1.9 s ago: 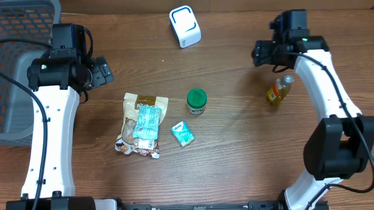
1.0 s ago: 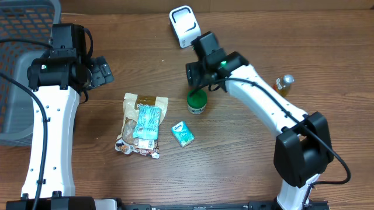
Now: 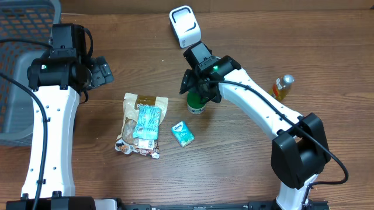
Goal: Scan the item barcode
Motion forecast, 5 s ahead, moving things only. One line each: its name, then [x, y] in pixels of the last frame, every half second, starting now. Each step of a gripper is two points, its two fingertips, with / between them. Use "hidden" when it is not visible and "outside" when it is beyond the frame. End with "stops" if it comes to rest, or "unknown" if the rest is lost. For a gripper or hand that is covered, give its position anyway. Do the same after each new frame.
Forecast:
green-lidded jar: [197, 101] [197, 101] [197, 102] [198, 103] [199, 104] [204, 106] [211, 109] stops
robot's right gripper: [187, 87]/[209, 94] [190, 90]/[211, 107] [191, 93]/[209, 109] [189, 93]/[205, 107] [193, 98]/[207, 110] [195, 106]/[210, 110] [205, 109]/[221, 108] [205, 108]/[226, 110] [202, 108]/[229, 109] [200, 107]/[227, 108] [202, 110]/[226, 111]

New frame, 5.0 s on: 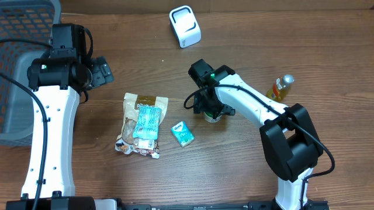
green-lidded jar: [213, 109] [213, 109] [214, 110] [216, 111] [218, 111] [208, 121] [200, 129] [204, 135] [205, 138] stops
robot's right gripper: [202, 110]/[226, 111] [204, 111]/[226, 112] [205, 112]/[226, 113] [207, 113]/[224, 113] [210, 110]/[227, 113] [197, 120]/[213, 125] [191, 128]/[207, 135] [195, 136]/[211, 144] [195, 138]/[211, 147] stops

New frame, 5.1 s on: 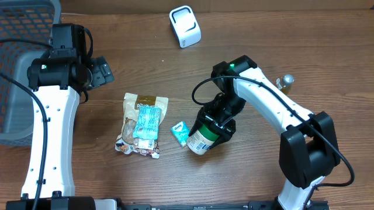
green-lidded jar: [203, 139] [203, 139] [203, 138] [205, 125] [203, 100] [196, 65] [187, 30] [179, 14] [182, 8] [184, 7] [187, 7]
robot's right gripper: [193, 137]/[209, 147] [193, 137]/[209, 147] [193, 137]/[209, 146] [197, 124]/[213, 130] [196, 101]/[211, 103] [188, 66]/[205, 65] [179, 23]/[195, 21] [173, 19]/[189, 17] [176, 11]/[192, 10] [181, 14]/[196, 13] [181, 13]/[196, 12]

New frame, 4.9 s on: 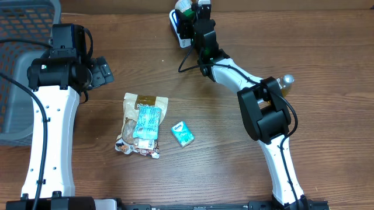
green-lidded jar: [186, 8] [189, 4] hidden [232, 90] [243, 102] [245, 108] [245, 108] [245, 108] [247, 109] [252, 110] [256, 110]
robot's right gripper: [181, 12]/[196, 11] [190, 7]/[207, 7] [215, 69]/[233, 67] [225, 92]/[242, 91] [238, 106]/[255, 107] [231, 107]/[258, 108] [222, 86]/[247, 86] [208, 92]/[222, 92] [222, 106]/[236, 106] [207, 111]/[218, 110] [178, 130]/[189, 125]

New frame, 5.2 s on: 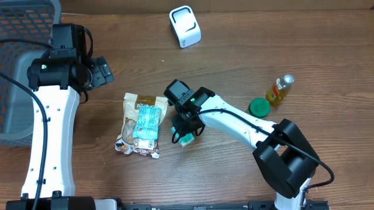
small teal tissue pack: [182, 134] [182, 134] [182, 134] [182, 134] [188, 133] [196, 130] hidden [213, 108] stops
robot's right gripper: [180, 131]/[190, 125] [175, 136]/[198, 124] [186, 130]/[192, 127] [185, 136]/[191, 134] [188, 136]/[188, 136] [207, 113]/[207, 113] [213, 109]/[213, 109] [215, 113]/[215, 113] [214, 113]/[215, 112] [212, 113]/[215, 111] [207, 115]/[210, 113]

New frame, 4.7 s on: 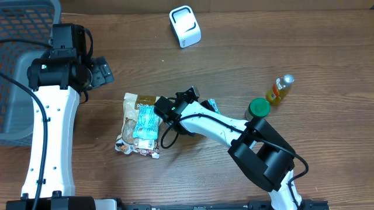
robot's right gripper: [211, 114]/[214, 112] [206, 115]/[209, 113] [196, 107]/[200, 105] [211, 104]/[217, 104] [208, 113]/[214, 113] [217, 108]/[217, 108] [210, 103]/[210, 103] [212, 104]/[212, 104] [211, 107]/[212, 107] stops

